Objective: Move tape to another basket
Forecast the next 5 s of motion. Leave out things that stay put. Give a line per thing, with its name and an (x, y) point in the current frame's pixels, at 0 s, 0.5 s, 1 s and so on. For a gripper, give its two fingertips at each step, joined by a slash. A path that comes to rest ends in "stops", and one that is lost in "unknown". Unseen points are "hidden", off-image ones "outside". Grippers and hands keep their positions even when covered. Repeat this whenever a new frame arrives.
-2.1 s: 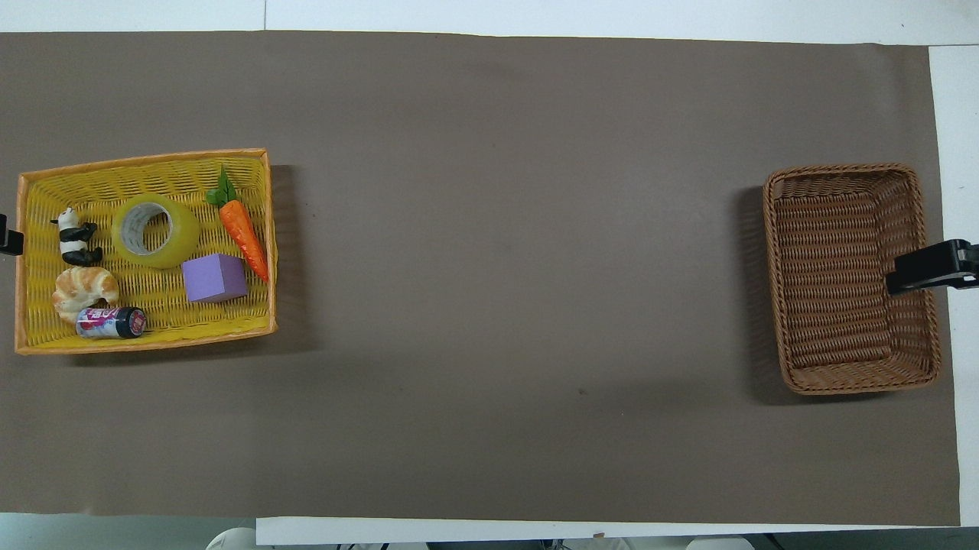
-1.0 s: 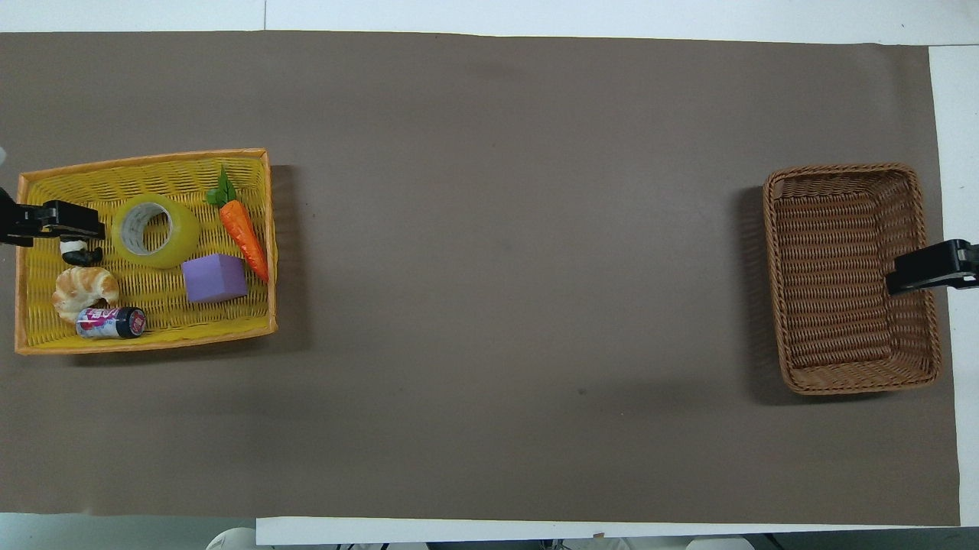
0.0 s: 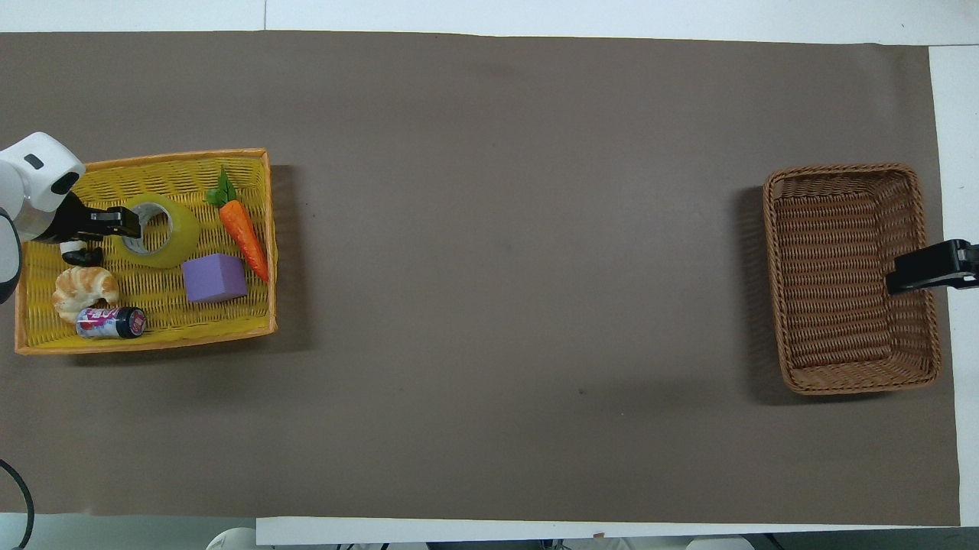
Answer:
yellow tape roll: (156, 231) (156, 231) (155, 224) (203, 204) (325, 193) (361, 201) (370, 205) (365, 202) (361, 205) stops
left gripper: (141, 228)/(127, 234) (156, 231)/(130, 238) (149, 228)/(133, 234) (193, 207)/(177, 217) (315, 194)/(297, 212) (352, 200)/(332, 220) (361, 203)/(340, 223) (356, 202)/(335, 222) (352, 205)/(330, 225) stops
right gripper: (887, 281)/(892, 289) (887, 281)/(892, 289) (887, 281)/(892, 289) (887, 281)/(892, 289) (887, 281)/(892, 289) (880, 284)/(890, 291) (861, 290)/(884, 296) (745, 253)/(807, 261) (508, 170)/(543, 205) (408, 172)/(445, 214) (378, 179)/(413, 220)

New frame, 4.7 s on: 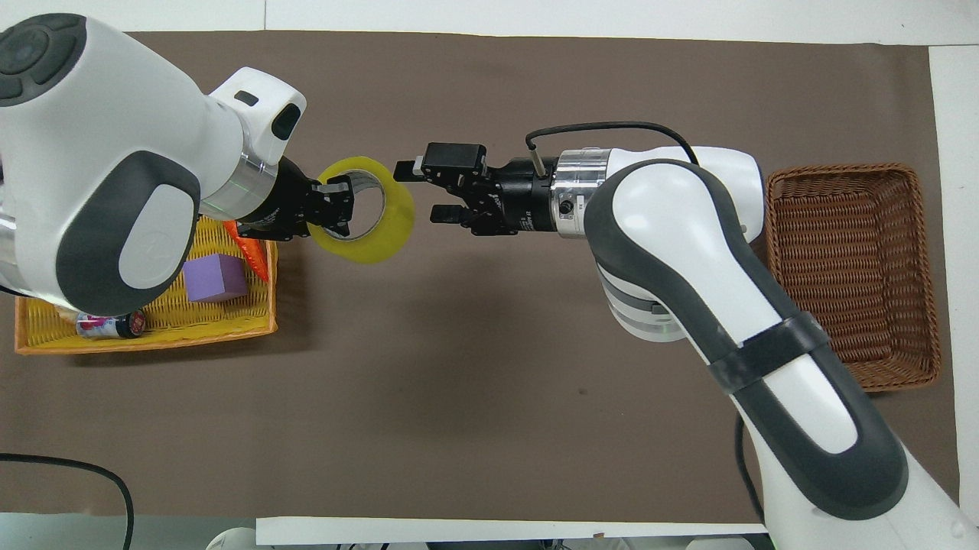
yellow tape roll: (361, 209) (362, 212) (360, 212) (364, 200) (378, 189) (531, 180) (753, 215) (853, 261) (843, 283) (830, 289) (833, 283)
left gripper: (353, 209)/(330, 229) (355, 212)/(332, 232) (348, 210)/(324, 230) (269, 198)/(220, 225) (178, 187)/(106, 221) (45, 199)/(2, 233) (34, 205)/(0, 237) (47, 208)/(0, 239) stops
right gripper: (395, 171)/(431, 214) (369, 184)/(402, 223) (369, 194)/(393, 212) (372, 190)/(396, 208) (384, 186)/(408, 204) (540, 178)/(562, 191) (773, 216)/(790, 224) (878, 264)/(892, 268) (867, 286)/(881, 289) (850, 292)/(866, 294) (853, 280)/(871, 283)

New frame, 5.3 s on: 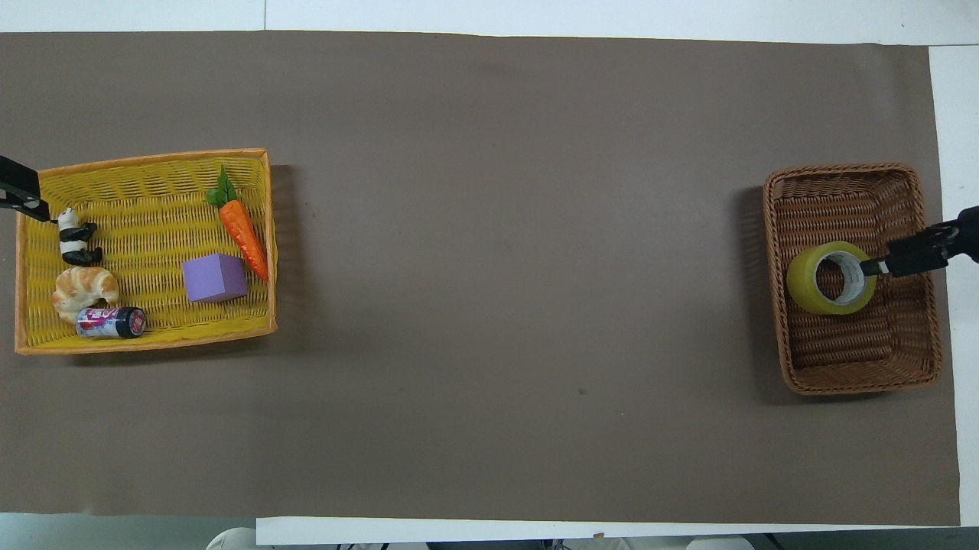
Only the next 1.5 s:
right gripper: (861, 267)/(881, 270) (877, 237)/(892, 246) (903, 242)/(912, 249) (904, 251)/(913, 258)

